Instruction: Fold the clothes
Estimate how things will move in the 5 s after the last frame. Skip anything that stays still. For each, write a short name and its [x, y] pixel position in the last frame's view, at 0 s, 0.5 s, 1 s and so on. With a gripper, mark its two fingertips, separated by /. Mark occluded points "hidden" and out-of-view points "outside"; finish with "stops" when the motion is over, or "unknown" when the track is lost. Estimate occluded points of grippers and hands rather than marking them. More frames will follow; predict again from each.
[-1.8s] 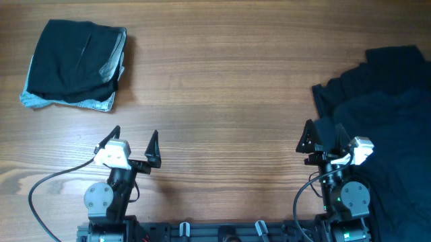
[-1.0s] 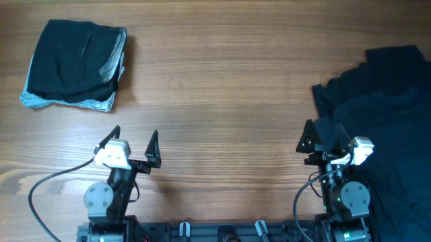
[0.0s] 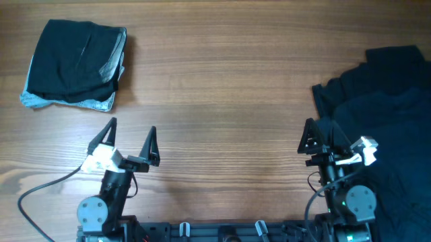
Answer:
dark navy t-shirt: [385, 153] [385, 153] [385, 153] [385, 153] [385, 151] [384, 147] [385, 148] [379, 141] [305, 108] [206, 108] [205, 109]
robot's left gripper: [116, 119]/[152, 127] [100, 70]/[137, 65] [108, 64]/[144, 59] [111, 66]/[146, 61] [113, 67]/[147, 61] [112, 64]/[147, 59] [112, 64]/[147, 59] [111, 62]/[146, 57] [58, 60]/[103, 54] [64, 59]/[108, 56] [98, 67]/[132, 65]
robot's right gripper: [308, 120]/[331, 122] [293, 77]/[327, 86] [330, 69]/[358, 89] [344, 91]/[358, 108] [349, 110]/[352, 113] [372, 92]/[372, 92] [346, 96]/[358, 108] [364, 92]/[364, 92] [200, 64]/[203, 63] [236, 57]/[262, 59] [287, 104]/[301, 110]

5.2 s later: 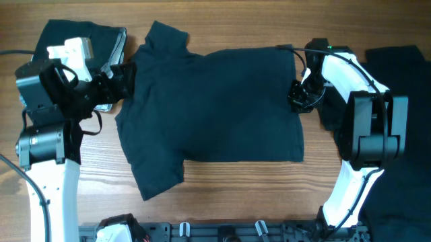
dark navy t-shirt: [205, 109] [209, 108] [214, 107] [215, 106] [215, 106] [215, 106] [215, 106] [215, 107] [213, 108] [213, 99] [213, 93]
robot's left gripper: [101, 70]/[134, 66] [110, 86]/[140, 80] [125, 161]/[147, 140] [143, 180]/[162, 166] [150, 179]/[156, 174] [152, 182]/[160, 176] [153, 178]/[156, 173] [152, 177]/[152, 177] [152, 180]/[152, 180] [140, 140]/[140, 140] [140, 122]/[146, 118]
robot's right gripper: [295, 108]/[297, 109] [309, 86]/[320, 92] [313, 76]/[329, 84] [312, 77]/[330, 86] [309, 107]/[326, 117] [307, 112]/[324, 123] [307, 111]/[324, 122] [303, 147]/[313, 155] [306, 157]/[307, 157] [304, 120]/[304, 121] [298, 99]/[311, 111]

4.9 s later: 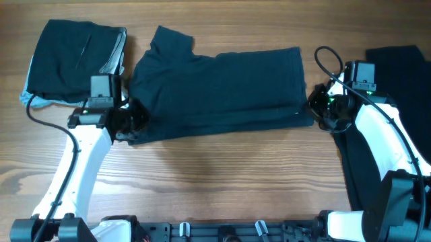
dark navy t-shirt: [213, 93] [213, 94] [213, 95] [208, 103] [200, 116] [199, 116] [199, 116] [200, 117] [200, 117] [206, 115] [206, 116]
robot's left gripper: [144, 120]/[144, 119] [138, 130]/[149, 124] [127, 144]/[144, 133] [125, 153]/[125, 153] [107, 130]/[120, 120] [147, 49]/[163, 46] [150, 52]/[163, 51] [158, 58]/[158, 58] [153, 52]/[153, 52] [150, 52]/[150, 52] [149, 56]/[149, 56]
robot's right gripper: [302, 104]/[306, 108] [299, 102]/[313, 112] [295, 114]/[309, 125] [299, 140]/[299, 141] [305, 107]/[318, 116] [304, 84]/[318, 94] [304, 83]/[319, 94] [300, 81]/[310, 88] [285, 77]/[293, 81] [301, 74]/[301, 74] [295, 68]/[309, 74]

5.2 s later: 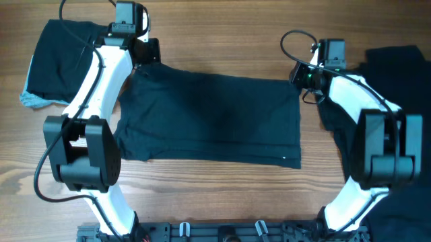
dark navy t-shirt: [205, 116] [205, 116] [206, 121] [204, 128] [203, 132] [204, 134] [204, 134] [222, 136] [224, 134] stops
robot's left gripper: [149, 55]/[149, 55] [149, 55]/[149, 55] [137, 73]/[137, 73] [131, 93]/[131, 93] [133, 113]/[133, 113] [122, 119]/[138, 115] [137, 104]/[155, 100] [140, 101]/[158, 97] [136, 100]/[155, 97] [136, 99]/[155, 96] [139, 104]/[168, 98]
robot's right gripper: [292, 71]/[306, 76] [297, 78]/[297, 78] [299, 83]/[299, 83] [302, 98]/[302, 98] [302, 117]/[302, 117] [298, 119]/[311, 124] [290, 136]/[307, 145] [293, 148]/[293, 148] [293, 124]/[293, 124] [242, 123]/[253, 125] [262, 119]/[275, 122]

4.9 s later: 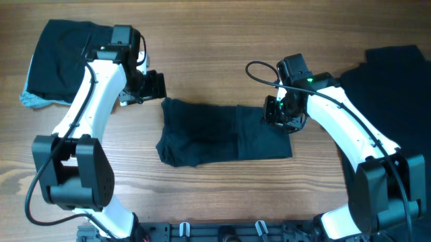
dark navy t-shirt: [223, 132] [223, 132] [220, 134] [216, 136] [215, 138] [215, 137] [215, 137] [216, 138] [216, 139] [227, 147] [227, 147]
robot's left gripper: [139, 100]/[163, 95] [162, 136]/[181, 132] [170, 146]/[170, 146] [204, 105]/[204, 105] [196, 125]/[230, 126] [132, 102]/[164, 89] [133, 100]/[165, 89] [133, 97]/[165, 86] [134, 96]/[164, 87] [138, 98]/[167, 89] [171, 125]/[195, 121]
robot's right gripper: [262, 120]/[275, 124] [263, 117]/[275, 120] [264, 116]/[277, 119] [287, 107]/[299, 112] [285, 105]/[297, 110] [209, 122]/[227, 115] [252, 109]/[271, 108] [218, 151]/[219, 151] [232, 140]/[250, 132] [252, 156]/[267, 151] [241, 135]/[242, 135]

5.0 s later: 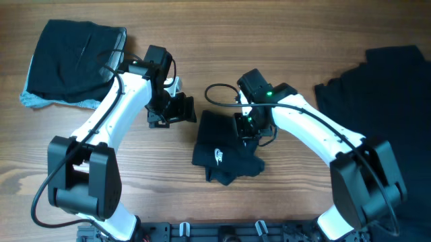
dark navy t-shirt: [227, 147] [232, 147] [237, 143] [230, 134] [215, 121] [197, 100] [178, 79] [145, 73] [112, 66] [78, 59] [76, 61]
robot's left gripper: [171, 125]/[195, 121] [184, 113]/[208, 109] [208, 151]/[216, 150] [180, 97]/[194, 89] [176, 134]/[198, 121] [210, 126]/[218, 120] [172, 75]/[172, 75] [53, 71]/[65, 48] [41, 45]/[41, 45] [61, 75]/[70, 68] [52, 114]/[101, 104]
robot's right gripper: [241, 135]/[242, 135] [256, 147]/[256, 147] [269, 119]/[278, 121] [258, 106]/[268, 106] [246, 136]/[251, 136] [246, 135]/[251, 135] [254, 101]/[259, 101] [255, 104]/[260, 105] [255, 106]/[260, 106] [255, 104]/[260, 104] [293, 139]/[335, 118]

